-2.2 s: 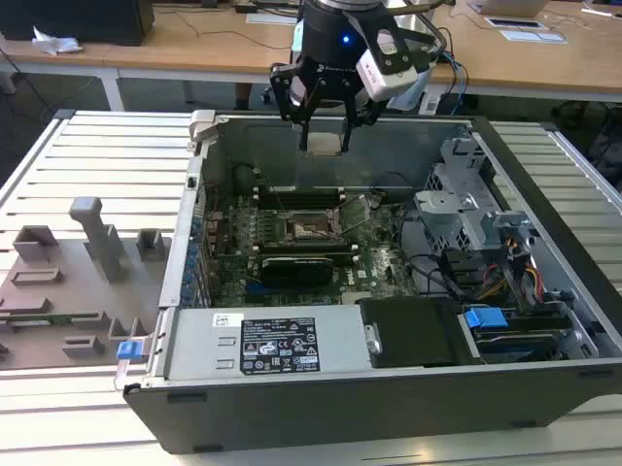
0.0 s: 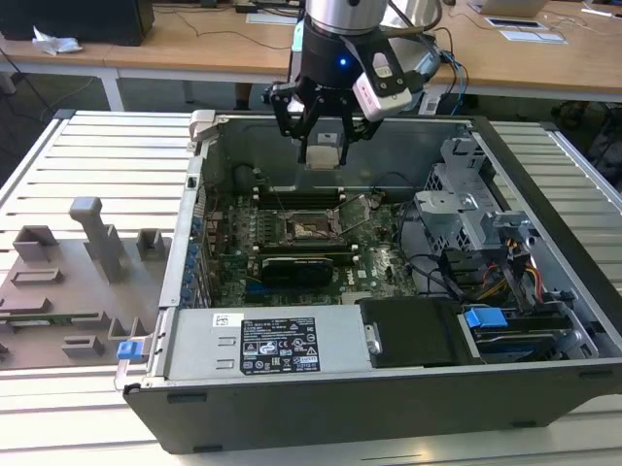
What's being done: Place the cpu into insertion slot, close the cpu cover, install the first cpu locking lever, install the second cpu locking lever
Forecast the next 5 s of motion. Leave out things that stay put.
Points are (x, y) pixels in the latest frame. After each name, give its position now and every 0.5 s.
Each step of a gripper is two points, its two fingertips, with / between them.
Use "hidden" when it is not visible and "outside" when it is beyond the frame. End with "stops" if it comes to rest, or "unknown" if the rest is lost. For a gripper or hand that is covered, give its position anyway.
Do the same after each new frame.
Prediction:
silver CPU chip: (322, 157) (322, 160) (322, 163) (322, 165) (321, 168) (321, 171) (321, 174) (322, 179) (323, 184) (324, 189) (324, 192)
gripper: (338, 163)/(306, 161) (338, 165)/(305, 164) (338, 168)/(305, 166) (337, 169)/(305, 168) (337, 171)/(305, 170) (337, 175)/(305, 173) (336, 180)/(305, 179) (338, 183)/(307, 182) (339, 187)/(309, 186) (339, 192)/(309, 192) (340, 197)/(310, 196)

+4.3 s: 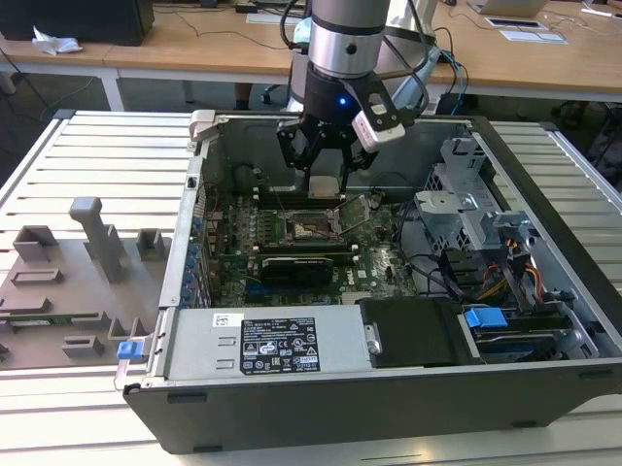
silver CPU chip: (324, 187) (324, 191) (324, 194) (324, 198) stops
gripper: (339, 190)/(308, 190) (340, 195)/(310, 195) (339, 199)/(310, 199) (338, 202)/(309, 201) (338, 204)/(309, 204) stops

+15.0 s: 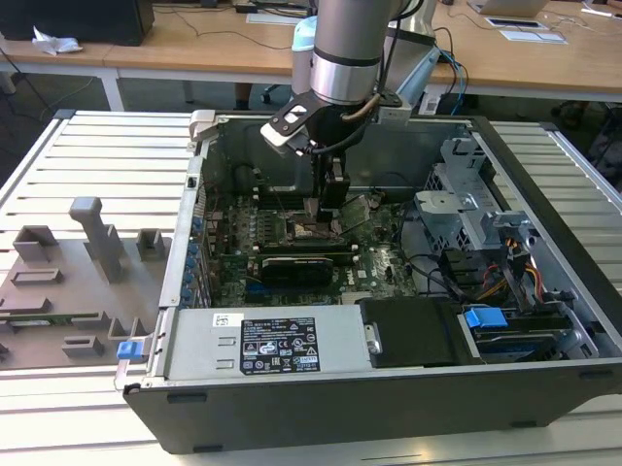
silver CPU chip: (320, 208) (319, 205) (318, 203) (318, 201) (318, 203) (317, 206) (317, 209) (315, 212) (314, 215) (312, 218) (310, 222)
gripper: (323, 221)/(319, 202) (323, 219)/(319, 200) (322, 214)/(318, 196) (322, 213)/(318, 195) (322, 215)/(318, 196) (322, 217)/(318, 199) (321, 220)/(317, 202) (320, 224)/(316, 206) (316, 227)/(312, 209) (313, 230)/(310, 212) (312, 233)/(309, 215)

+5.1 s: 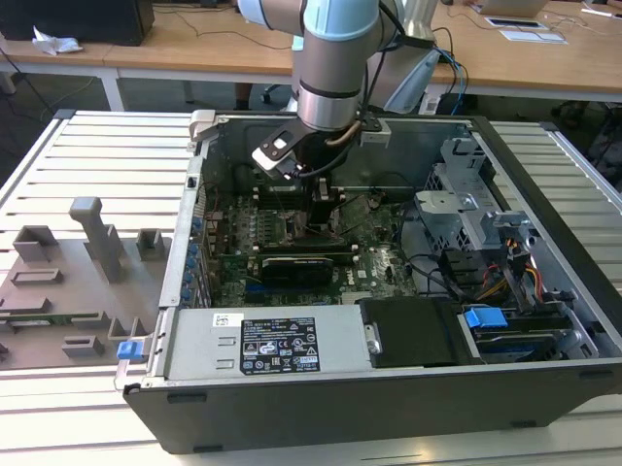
gripper: (312, 233)/(309, 215) (312, 236)/(309, 217) (312, 237)/(308, 219) (312, 238)/(308, 220) (312, 238)/(308, 220) (312, 239)/(308, 218) (313, 234)/(309, 213) (313, 229)/(309, 211) (312, 216)/(311, 212) (313, 203)/(312, 203) (313, 198)/(313, 198)

